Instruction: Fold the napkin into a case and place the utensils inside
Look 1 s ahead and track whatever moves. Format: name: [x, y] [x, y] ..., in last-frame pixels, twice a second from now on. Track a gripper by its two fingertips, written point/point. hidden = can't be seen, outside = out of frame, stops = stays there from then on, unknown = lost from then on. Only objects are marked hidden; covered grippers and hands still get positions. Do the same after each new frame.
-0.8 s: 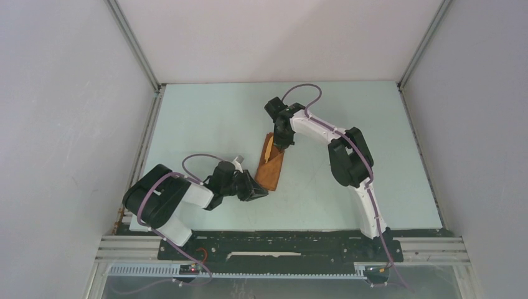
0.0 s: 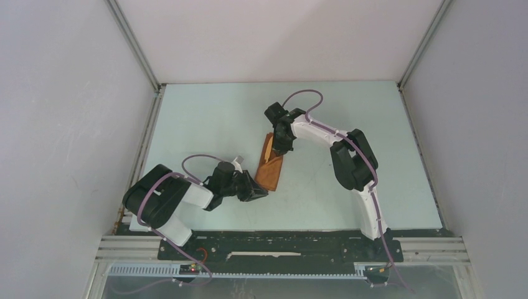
robot's left gripper: [266, 194]/[267, 193] [264, 195]/[266, 193] [254, 190]/[260, 187]
robot's right gripper: [278, 155]/[278, 155] [277, 154]/[279, 154] [285, 125]/[298, 125]

